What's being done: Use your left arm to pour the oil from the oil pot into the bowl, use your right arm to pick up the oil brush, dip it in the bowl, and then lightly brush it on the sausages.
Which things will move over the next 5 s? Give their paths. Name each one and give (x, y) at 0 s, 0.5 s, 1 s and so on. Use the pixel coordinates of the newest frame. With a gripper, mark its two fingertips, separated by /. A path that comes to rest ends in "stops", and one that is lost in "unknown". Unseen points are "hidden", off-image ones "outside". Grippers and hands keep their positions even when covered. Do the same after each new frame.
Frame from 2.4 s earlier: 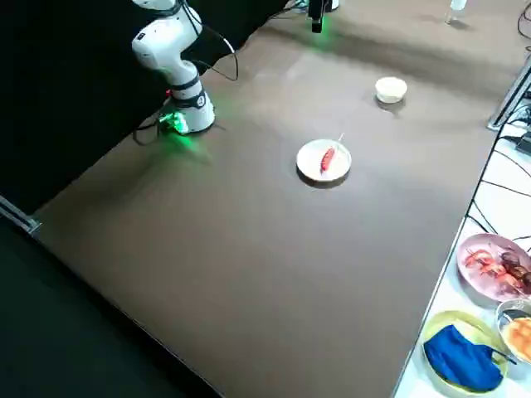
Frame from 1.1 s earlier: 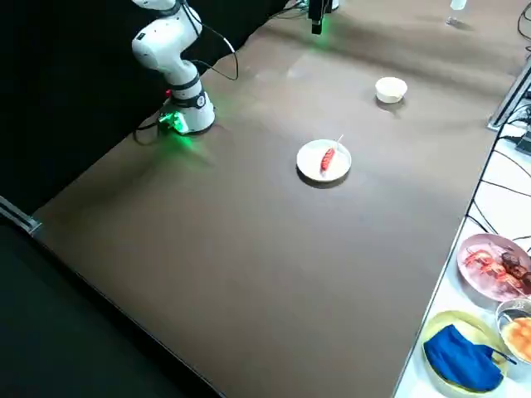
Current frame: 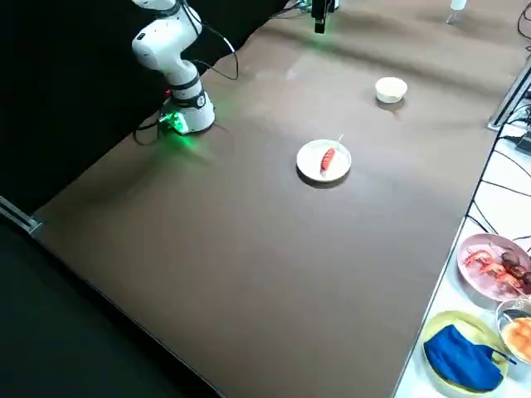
robot's left gripper: outside outside outside outside outside outside outside outside outside outside/(472, 1) (461, 3)/(472, 4)

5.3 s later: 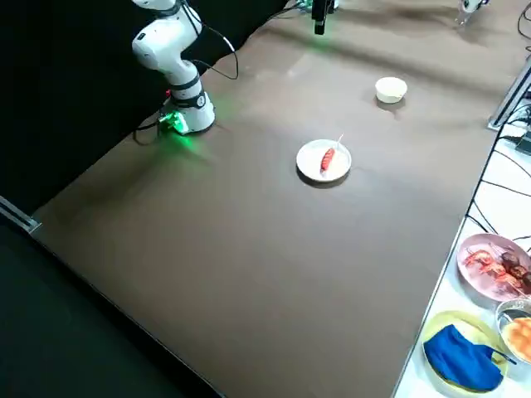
clear oil bottle with white cap: (466, 11) (460, 16) (454, 22) (447, 28) (431, 43) (414, 57) (401, 69) (413, 63) (425, 56) (435, 48) (441, 35)
robot's left gripper: (468, 2)/(481, 4) (472, 5)/(486, 7) (450, 20)/(461, 24) (435, 35)/(448, 38) (411, 53)/(424, 55) (399, 69)/(412, 71) (396, 75)/(409, 76) (396, 75)/(409, 77) (401, 74)/(414, 74) (434, 53)/(448, 54) (431, 43)/(442, 47)

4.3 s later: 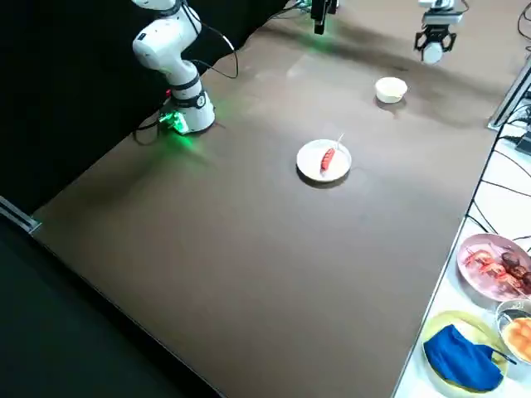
clear oil bottle with white cap: (432, 52) (439, 39) (444, 28) (447, 18) (454, 8) stops
robot's left gripper: (421, 62)/(435, 62) (432, 49)/(444, 52) (433, 28)/(443, 35) (444, 9)/(455, 14) outside/(464, 1) outside outside outside outside outside outside

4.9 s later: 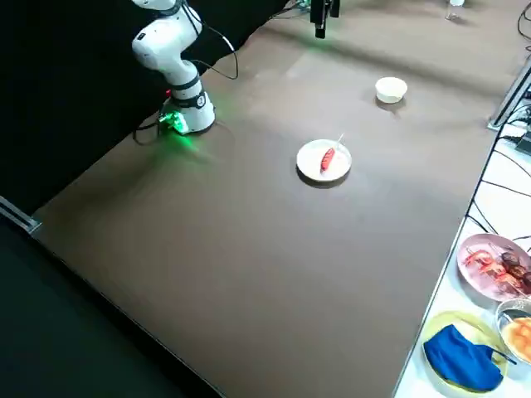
robot's right gripper: (321, 38)/(334, 19) (321, 37)/(334, 17) (319, 37)/(333, 18) (320, 33)/(335, 14) (320, 34)/(335, 15) (321, 35)/(334, 16) (320, 36)/(332, 17) (317, 37)/(333, 19) (315, 39)/(332, 20) (308, 45)/(327, 27) (316, 41)/(331, 22)

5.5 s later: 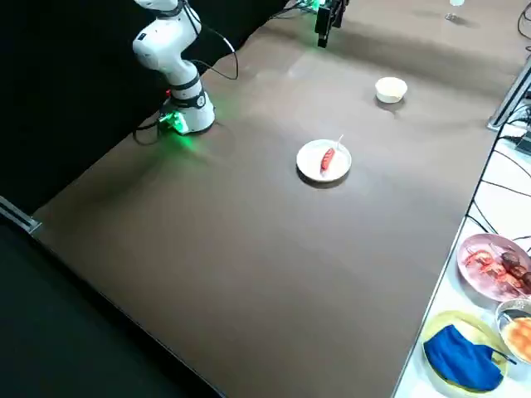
orange oil brush: (395, 98) (395, 98) (395, 98) (395, 98) (395, 98) (395, 98) (395, 98) (395, 98) (396, 94) (399, 85) (383, 101)
robot's right gripper: (323, 46)/(335, 28) (350, 62)/(357, 43) (377, 82)/(384, 61) (399, 89)/(401, 69) (399, 99)/(399, 85) (397, 102)/(396, 91) (398, 101)/(397, 91) (398, 99)/(397, 92) (398, 95)/(398, 93) (401, 83)/(401, 82) (407, 76)/(407, 74)

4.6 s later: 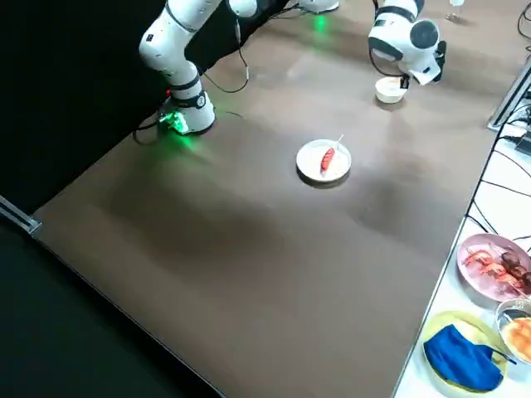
orange oil brush: (399, 83) (379, 105) (359, 127) (343, 147) (340, 159) (338, 165) (342, 151) (346, 138) (341, 147) stops
red sausage on a skewer: (329, 158) (329, 158) (329, 158) (329, 158) (329, 158) (329, 157) (329, 157) (329, 157) (326, 156) (321, 158) (315, 162)
robot's right gripper: (403, 77)/(403, 76) (401, 85)/(401, 84) (368, 127)/(368, 125) (349, 141)/(350, 140) (345, 150)/(346, 149) (342, 165)/(343, 164) (348, 158)/(348, 157) (354, 134)/(354, 133) (351, 141)/(351, 140) (339, 160)/(339, 159) (346, 152)/(346, 151)

